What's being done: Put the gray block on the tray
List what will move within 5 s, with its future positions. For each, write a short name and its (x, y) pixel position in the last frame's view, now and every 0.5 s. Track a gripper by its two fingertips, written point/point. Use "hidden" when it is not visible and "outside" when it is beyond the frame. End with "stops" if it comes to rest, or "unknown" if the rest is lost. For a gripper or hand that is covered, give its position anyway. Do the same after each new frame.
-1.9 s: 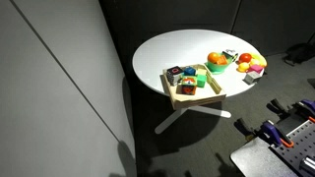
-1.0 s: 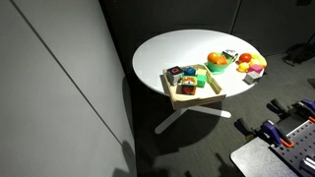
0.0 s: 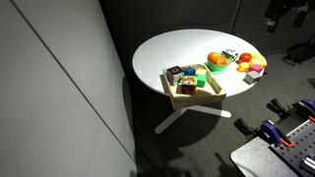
gripper: (297, 28)/(272, 33) (291, 36)/(268, 39) (295, 41)/(272, 44) (299, 47)/(276, 50) (298, 47)/(275, 50) (297, 49)/(275, 51) (286, 52)/(267, 54) (275, 61)/(258, 63) (268, 68)/(253, 71) (262, 71)/(248, 74) (260, 72)/(246, 75)

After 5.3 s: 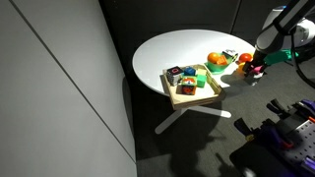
gray block: (252, 78) (252, 78) (249, 76) (242, 70) (236, 66) (236, 64) (236, 63) (233, 63) (228, 63) (219, 62) (209, 68)
gripper: (260, 73)/(246, 76) (258, 75)/(247, 78) (253, 75)/(246, 77) (247, 68)/(239, 70) (240, 64)/(232, 65) (240, 61)/(233, 62) (241, 61)/(233, 62) (240, 63)/(232, 64) (233, 61)/(226, 62) (224, 58)/(216, 60) (214, 63)/(206, 65)

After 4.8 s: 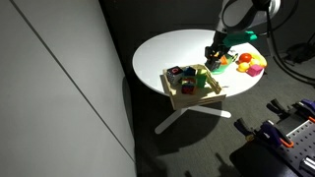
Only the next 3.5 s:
gray block: (213, 64) (205, 73) (209, 72) stops
gripper: (218, 61)/(210, 63) (213, 63)/(203, 66) (211, 59)/(198, 63) (211, 55)/(197, 59) (220, 52)/(206, 56) (233, 46)/(216, 50) (248, 37)/(229, 40) (258, 26)/(237, 30)

